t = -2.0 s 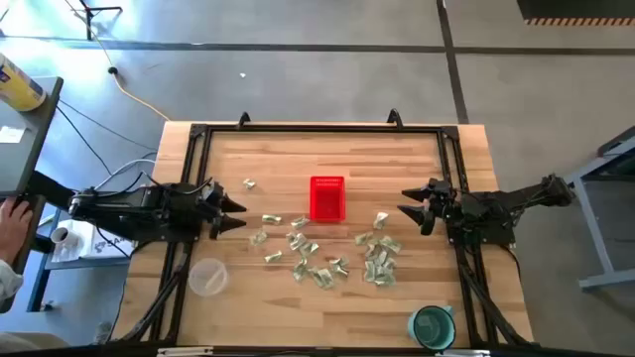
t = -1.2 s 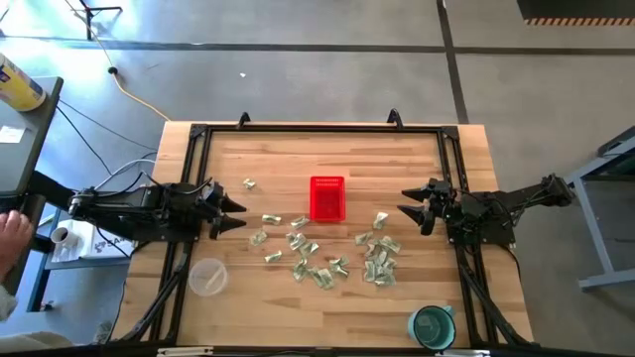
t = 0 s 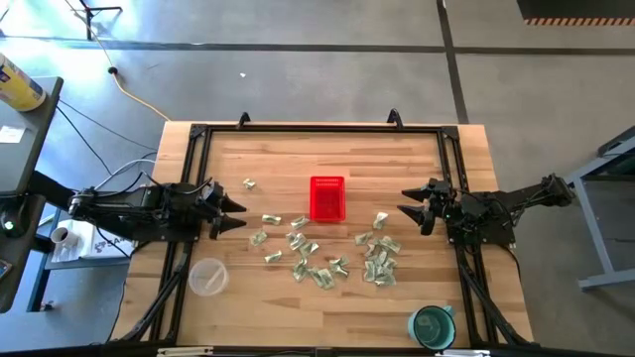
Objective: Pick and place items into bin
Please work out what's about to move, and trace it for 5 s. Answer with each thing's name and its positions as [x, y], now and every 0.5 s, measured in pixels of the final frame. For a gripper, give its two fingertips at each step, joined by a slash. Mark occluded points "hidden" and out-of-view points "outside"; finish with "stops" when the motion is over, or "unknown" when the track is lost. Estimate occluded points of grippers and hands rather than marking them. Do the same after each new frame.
robot's left gripper: [246, 211]/[247, 224] [246, 211]/[247, 224] [246, 209]/[248, 221] [248, 203]/[250, 204] [247, 201]/[250, 198] [248, 204]/[250, 202] [248, 204]/[250, 204] stops
robot's right gripper: [398, 206]/[401, 193] [398, 206]/[401, 193] [398, 206]/[401, 193] [404, 184]/[412, 174] [418, 165]/[418, 164] [393, 198]/[393, 199] [391, 209]/[401, 214] [385, 215]/[397, 217] [377, 220]/[391, 221] [380, 217]/[385, 217] [350, 194]/[350, 194]

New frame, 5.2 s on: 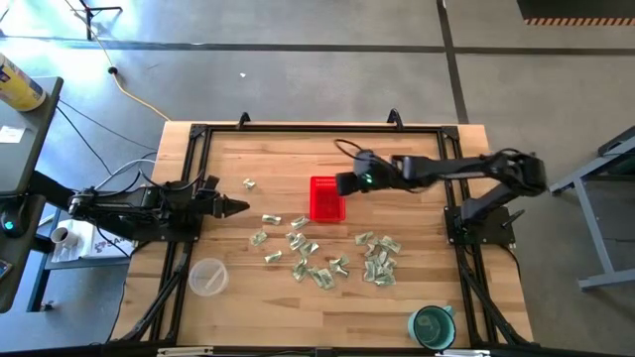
silver candy packet: [249, 183] [249, 183] [249, 183] hidden [249, 183] [249, 183] [269, 180] [289, 177] [313, 196] [324, 211] [323, 212]
robot's left gripper: [247, 203]/[250, 205] [245, 198]/[250, 201] [240, 180]/[250, 191] [243, 186]/[249, 200] [250, 177]/[252, 192] [247, 175]/[247, 189] [252, 180]/[251, 183] [276, 174]/[276, 174] [326, 193]/[326, 194] [279, 196]/[279, 211] [275, 212]/[274, 225]
robot's right gripper: [342, 184]/[342, 184] [326, 185]/[337, 176] [345, 192]/[355, 173] [356, 192]/[358, 171] [380, 207]/[388, 188] [388, 218]/[398, 201] [385, 218]/[396, 200] [385, 213]/[396, 196] [380, 210]/[392, 194] [376, 215]/[384, 196] [372, 216]/[378, 196]

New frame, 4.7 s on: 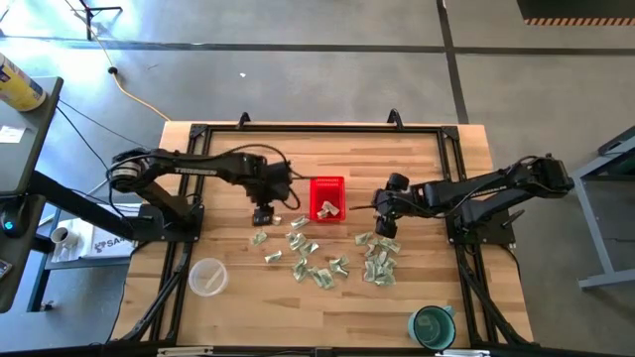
silver candy packet: [271, 219] [273, 219] [301, 206] [320, 199] stops
silver candy packet: [391, 244] [391, 244] [391, 244] [391, 244] [391, 244] [390, 244] hidden hidden [322, 206] stops
robot's left gripper: [270, 204]/[269, 217] [269, 211]/[268, 222] [282, 208]/[282, 210] [323, 191]/[323, 197] [310, 182]/[312, 200] [295, 189]/[297, 199] [288, 192]/[290, 199] [286, 190]/[288, 198] [263, 201]/[266, 208] stops
robot's right gripper: [373, 215]/[378, 196] [372, 216]/[378, 196] [374, 214]/[381, 195] [381, 222]/[389, 204] [392, 250]/[395, 230] [389, 247]/[392, 232] [392, 240]/[392, 238] [357, 196]/[357, 196] [326, 206]/[328, 200] [370, 230]/[370, 212] [378, 250]/[377, 236]

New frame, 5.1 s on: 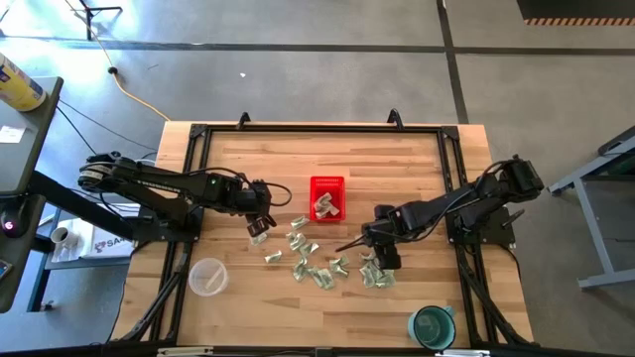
silver candy packet: [375, 253] [373, 252] [371, 252] [347, 222] [330, 205] stops
silver candy packet: [258, 238] [258, 238] [258, 238] [258, 238] [258, 238] [258, 238] [258, 238] [258, 238] [258, 238] [260, 239] [286, 208]
robot's left gripper: [260, 202]/[264, 209] [260, 202]/[263, 209] [260, 202]/[263, 209] [261, 202]/[264, 209] [260, 205]/[264, 212] [260, 205]/[264, 212] [252, 218]/[254, 226] [250, 232]/[252, 246] [254, 230]/[257, 245] [258, 234]/[259, 240] [281, 216]/[281, 218]
robot's right gripper: [377, 250]/[377, 237] [377, 257]/[376, 244] [378, 254]/[378, 249] [355, 223]/[355, 223] [328, 211]/[330, 206] [364, 230]/[362, 214] [366, 244]/[363, 228] [364, 239]/[363, 222] [371, 240]/[372, 224] [371, 239]/[373, 224] [371, 225]/[378, 210]

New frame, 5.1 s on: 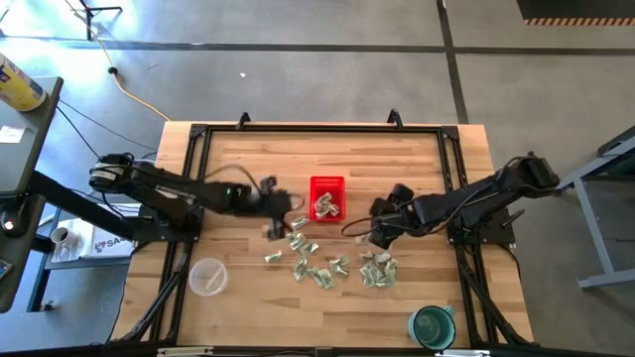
silver candy packet: [292, 201] [318, 201] stops
silver candy packet: [363, 238] [363, 238] hidden hidden hidden hidden [328, 201] stops
silver candy packet: [273, 257] [273, 257] [273, 257] [273, 257] [273, 257] [273, 256] [274, 255] [287, 233] [305, 213] [325, 202] [329, 199]
robot's left gripper: [294, 206]/[294, 207] [325, 201]/[325, 207] [286, 190]/[290, 205] [263, 202]/[269, 213] [257, 223]/[260, 233] [264, 245]/[267, 259] [272, 251]/[274, 263] [277, 237]/[278, 238] [313, 200]/[313, 203] [311, 190]/[313, 205] [285, 196]/[287, 205]
robot's right gripper: [374, 220]/[382, 206] [378, 226]/[382, 210] [368, 243]/[365, 227] [367, 239]/[366, 236] [350, 209]/[350, 208] [338, 203]/[341, 190] [348, 204]/[350, 186] [353, 193]/[356, 175] [378, 206]/[383, 189] [390, 254]/[387, 235] [381, 271]/[379, 252]

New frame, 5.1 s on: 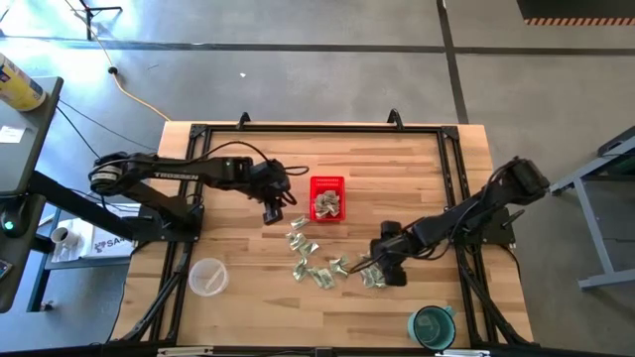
silver candy packet: [300, 222] [300, 222] [300, 222] [300, 222] [300, 222] [300, 223] [316, 209] [325, 201] stops
robot's left gripper: [283, 197]/[285, 206] [282, 202]/[284, 210] [276, 203]/[278, 211] [276, 213]/[279, 221] [291, 211]/[295, 225] [299, 216]/[301, 227] [298, 199]/[298, 200] [318, 197]/[319, 208] [285, 183]/[289, 199] stops
robot's right gripper: [381, 269]/[380, 251] [380, 265]/[381, 253] [373, 233]/[373, 232] [329, 198]/[332, 194] [349, 198]/[356, 177] [362, 205]/[371, 185] [367, 192]/[378, 174] [379, 208]/[385, 187] [400, 262]/[396, 241] [400, 277]/[388, 259] [395, 273]/[386, 259]

